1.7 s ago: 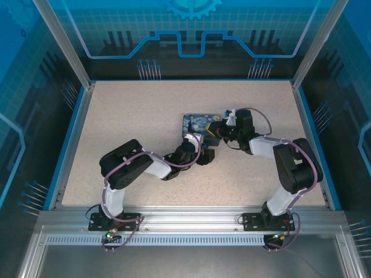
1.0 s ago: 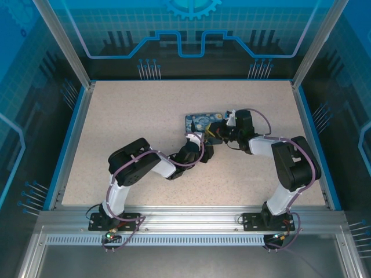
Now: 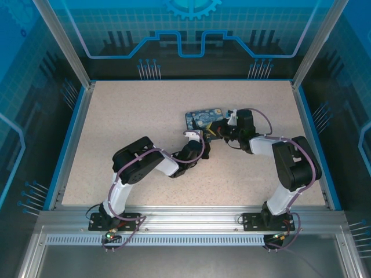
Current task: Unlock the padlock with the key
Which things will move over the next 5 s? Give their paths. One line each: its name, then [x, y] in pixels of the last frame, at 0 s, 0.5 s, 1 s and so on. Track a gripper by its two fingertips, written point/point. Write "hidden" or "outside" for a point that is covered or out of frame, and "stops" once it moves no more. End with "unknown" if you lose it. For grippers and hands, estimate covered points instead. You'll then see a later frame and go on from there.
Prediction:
Starry Night tin box: [205, 125] [206, 125] [205, 126] [203, 127] [198, 131] [197, 133] [196, 134] [194, 135] [192, 136] [191, 136] [188, 137]
small blue padlock: hidden hidden [207, 140] [206, 140] [202, 145] [201, 147] [200, 147] [199, 149] [197, 151] [194, 150] [190, 153]
small metal key on ring: [203, 127] [209, 112] [211, 103] [210, 104] [198, 114] [196, 115] [205, 107] [203, 114] [203, 115] [203, 116] [201, 119]
robot's left gripper: [207, 144]/[207, 144] [202, 145]/[209, 145] [188, 149]/[200, 149] [185, 151]/[198, 151] [182, 152]/[195, 152] [176, 154]/[190, 153] [178, 157]/[192, 157] [181, 157]/[194, 157] [180, 155]/[193, 154] [175, 156]/[190, 155] [173, 159]/[189, 160]
robot's right gripper: [208, 127]/[208, 127] [213, 115]/[213, 115] [215, 101]/[215, 101] [212, 103]/[212, 103] [198, 116]/[198, 116] [198, 117]/[198, 117] [208, 105]/[208, 106] [204, 116]/[204, 116] [206, 114]/[206, 114] [206, 118]/[206, 118] [201, 121]/[201, 121]

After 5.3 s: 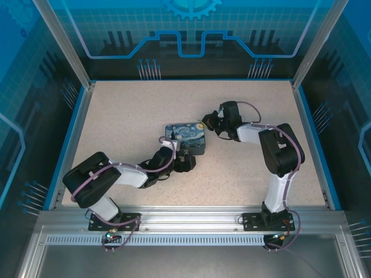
Starry Night tin box: [185, 139] [185, 137] [186, 135] [188, 131] stops
small metal key on ring: [199, 121] [195, 119] [192, 119] [192, 119] [192, 118] [191, 118] [191, 118] [191, 118] [191, 118] [192, 118] [198, 120]
robot's left gripper: [178, 158]/[193, 159] [181, 154]/[195, 156] [178, 151]/[193, 155] [185, 146]/[198, 149] [190, 145]/[203, 147] [194, 145]/[204, 144] [194, 144]/[200, 143] [193, 143]/[198, 142] [193, 143]/[195, 142] [193, 142]/[195, 142] [190, 146]/[192, 145]
robot's right gripper: [202, 121]/[202, 121] [201, 114]/[201, 114] [194, 120]/[194, 120] [194, 120]/[194, 120] [194, 119]/[194, 119] [194, 119]/[194, 119] [194, 119]/[194, 119] [194, 119]/[194, 119] [194, 119]/[194, 119] [194, 118]/[194, 118] [204, 110]/[204, 110]

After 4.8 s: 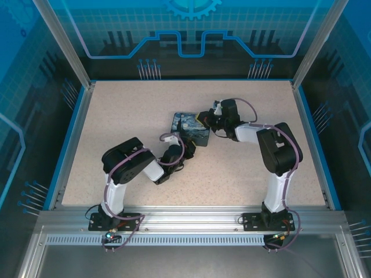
small metal key on ring: [193, 118] [205, 124] [206, 155] [203, 157] [201, 153] [200, 147] [198, 143] [197, 143] [198, 147] stops
robot's right gripper: [196, 118]/[196, 118] [210, 123]/[210, 124] [209, 152]/[209, 152] [206, 156]/[206, 156] [207, 153]/[207, 153] [204, 149]/[204, 149] [200, 143]/[200, 143] [200, 141]/[200, 141] [201, 145]/[201, 146] stops

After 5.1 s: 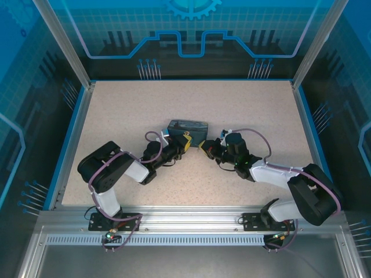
small metal key on ring: [197, 147] [196, 145] [195, 144] [194, 143] [192, 142] [190, 141] [189, 142] [190, 146] hidden hidden hidden
robot's right gripper: [201, 145]/[201, 145] [199, 144]/[199, 144] [198, 142]/[199, 142] [197, 141]/[197, 141] [197, 140]/[197, 140] [193, 139]/[193, 139] [191, 139]/[191, 140] [193, 134]/[198, 143] [193, 144]/[201, 142] [192, 156]/[198, 151] [191, 152]/[196, 146]

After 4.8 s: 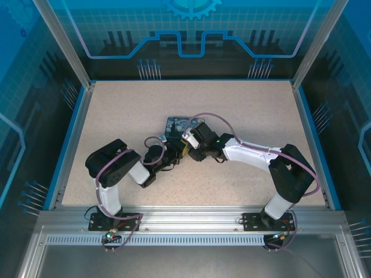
Starry Night tin box: [184, 133] [184, 133] [184, 132] [184, 133] [184, 134] [184, 135] [183, 134] [182, 129] [180, 126] stops
robot's left gripper: [187, 145]/[187, 144] [187, 145]/[187, 144] [187, 145]/[187, 144] [186, 145]/[186, 144] [186, 148]/[186, 147] [182, 156]/[184, 151] [175, 155]/[179, 147] [160, 142]/[172, 134] [154, 137]/[170, 129] stops
robot's right gripper: [193, 153]/[198, 147] [191, 152]/[196, 146] [191, 151]/[194, 147] [192, 149]/[192, 148] [192, 148]/[200, 142] [187, 154]/[197, 153] [183, 154]/[193, 155] [185, 132]/[195, 135] [192, 134]/[200, 135] [189, 146]/[196, 146] [185, 147]/[196, 146]

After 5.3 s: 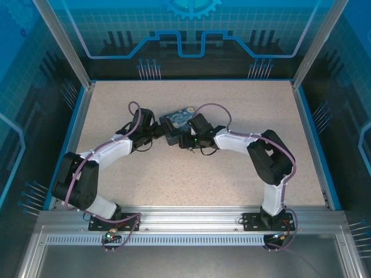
robot's right gripper: [182, 143]/[193, 142] [185, 146]/[194, 146] [184, 145]/[191, 145] [184, 146]/[190, 146] [184, 145]/[188, 145] [187, 145]/[187, 145] [189, 145]/[189, 145] [189, 145]/[189, 145] [190, 144]/[190, 144] [191, 142]/[191, 142] [192, 138]/[192, 138]

